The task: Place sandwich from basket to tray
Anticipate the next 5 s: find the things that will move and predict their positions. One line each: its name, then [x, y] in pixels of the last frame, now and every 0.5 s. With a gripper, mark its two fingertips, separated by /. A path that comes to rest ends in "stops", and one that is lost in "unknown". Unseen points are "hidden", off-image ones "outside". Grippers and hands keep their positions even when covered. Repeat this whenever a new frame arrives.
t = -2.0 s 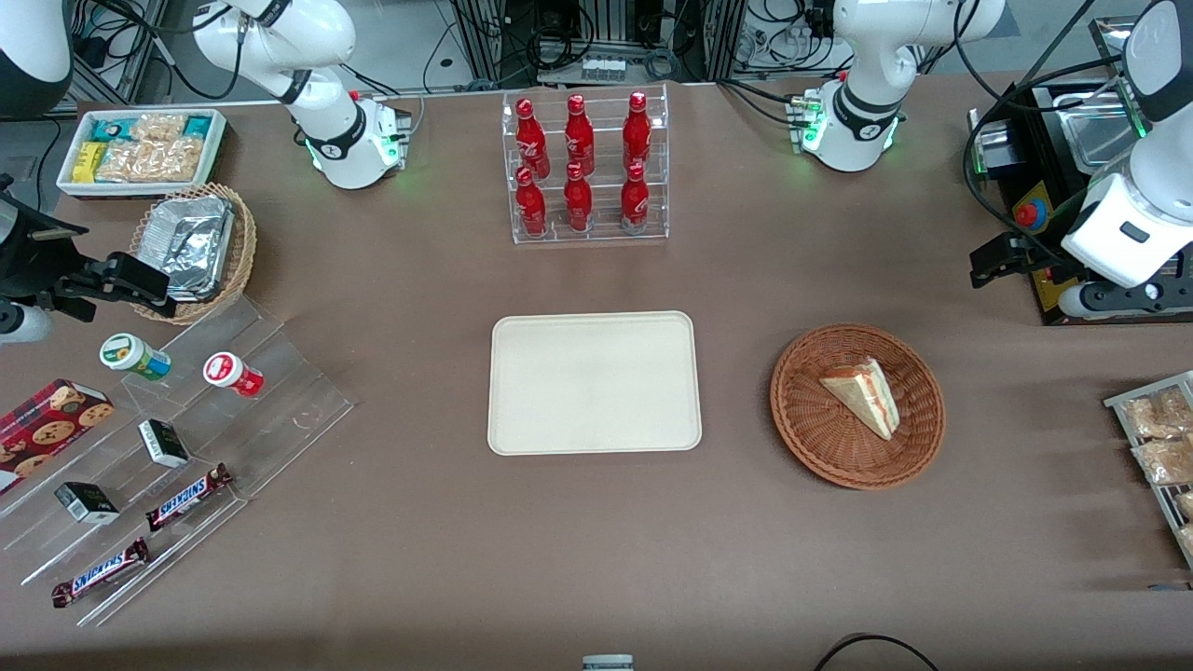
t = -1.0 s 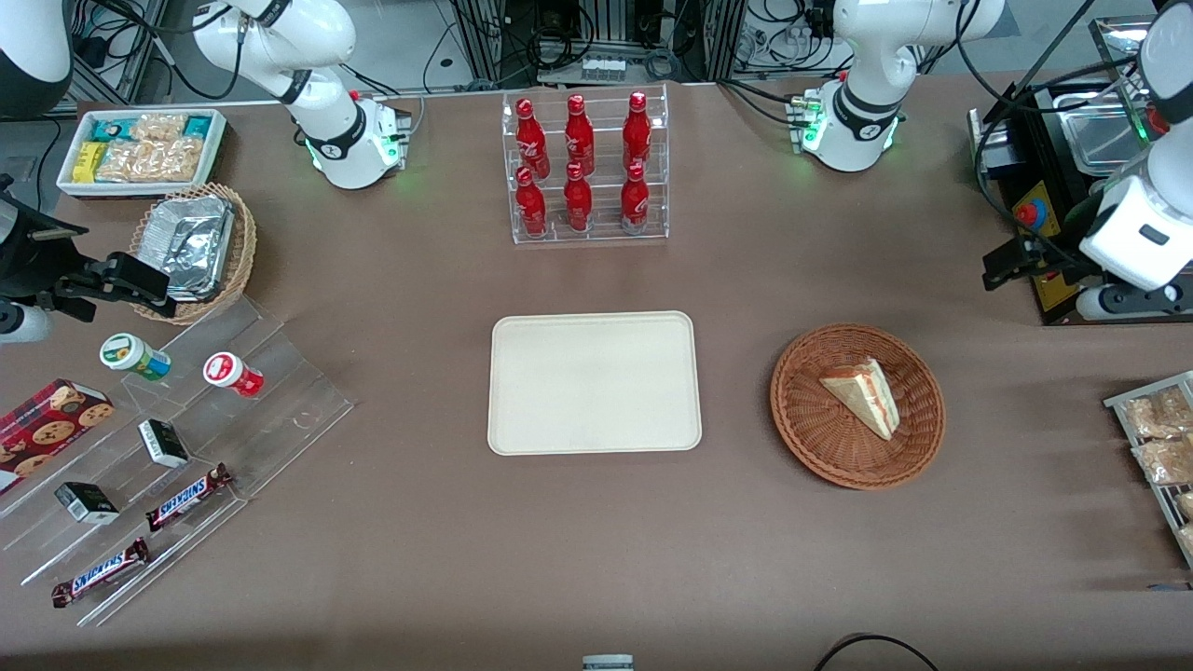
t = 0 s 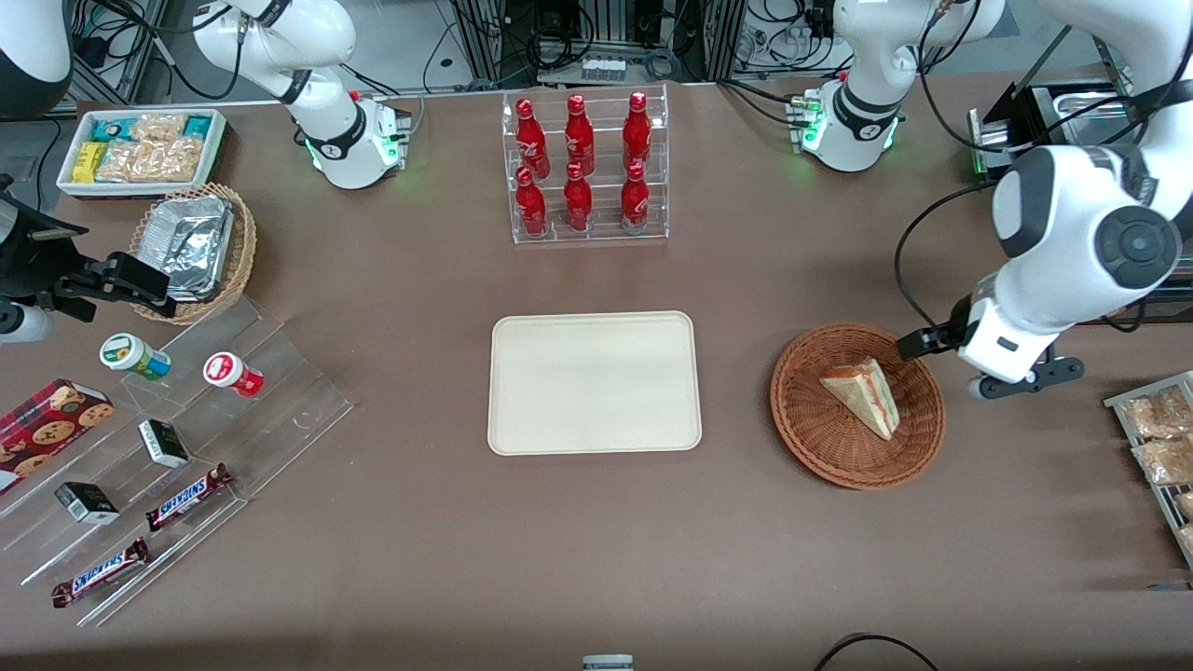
triangular sandwich: [863, 397] [863, 397] [863, 397] [863, 397] [863, 397] [863, 397] [866, 399] [885, 379] [885, 361] [841, 354] [779, 349]
gripper: [906, 355]/[963, 340] [875, 378]/[924, 353] [859, 387]/[900, 358] [852, 391]/[891, 362] [846, 391]/[884, 362] [851, 390]/[871, 372] [857, 386]/[867, 379] [879, 363]/[885, 358] [887, 340]/[895, 336] [840, 329]/[849, 326] [769, 318]/[778, 318]

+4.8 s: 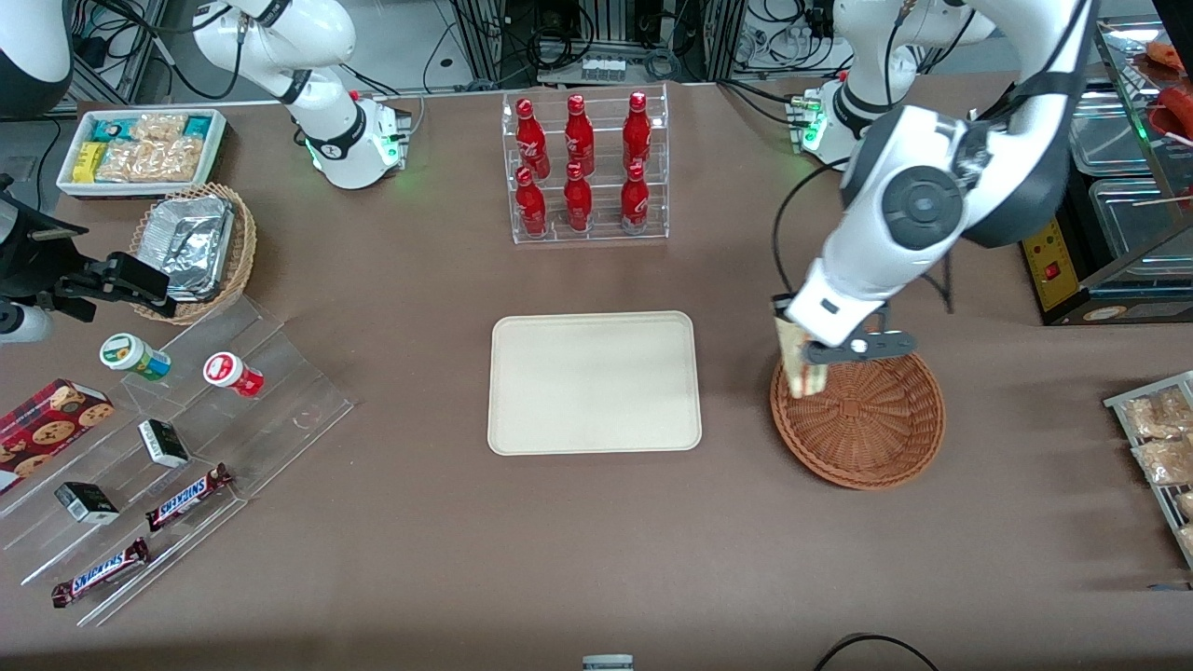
triangular sandwich: [803, 349] [741, 349] [688, 352] [671, 367] [655, 383] [641, 395] stops
gripper: [802, 321]/[812, 320] [731, 319]/[740, 320] [688, 321]/[696, 322] [666, 345]/[674, 346] [651, 364]/[659, 364] [643, 373]/[651, 373] [636, 369]/[644, 369] [628, 370]/[657, 371] [618, 371]/[668, 369] [619, 375]/[670, 370] [631, 379]/[686, 370]

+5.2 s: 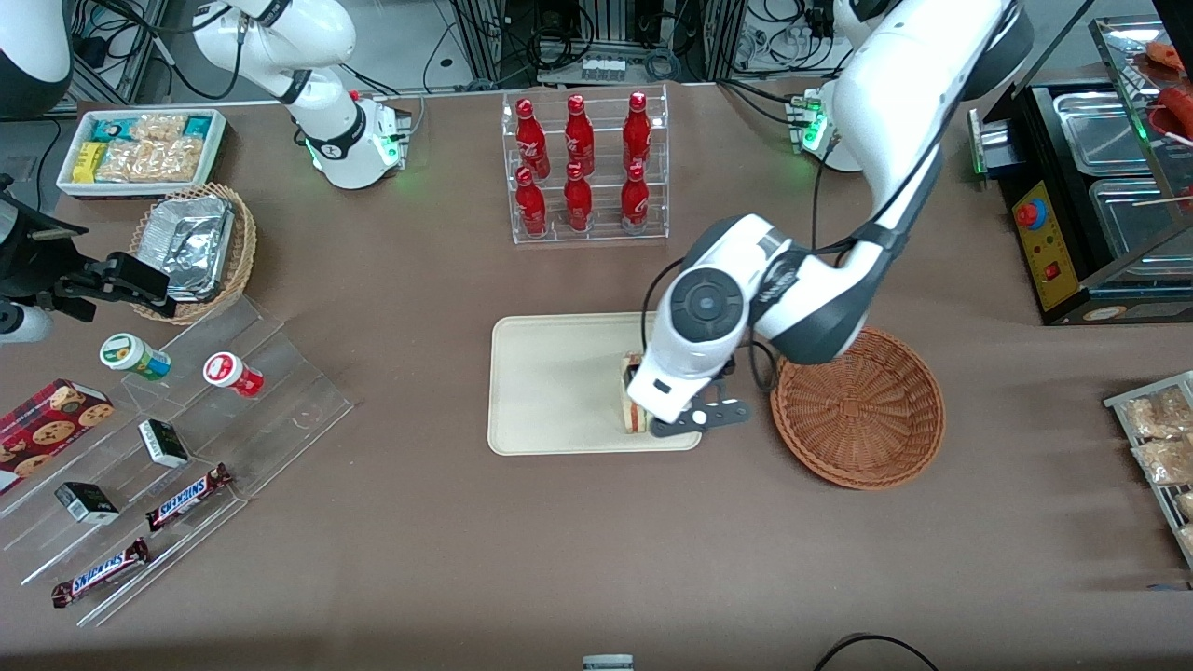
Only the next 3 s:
gripper: [645, 388]/[702, 377] [722, 419]/[781, 398] [853, 441]/[907, 408] [929, 408]/[989, 373] [972, 332]/[1042, 300] [968, 240]/[1046, 208] [990, 177]/[1075, 160]

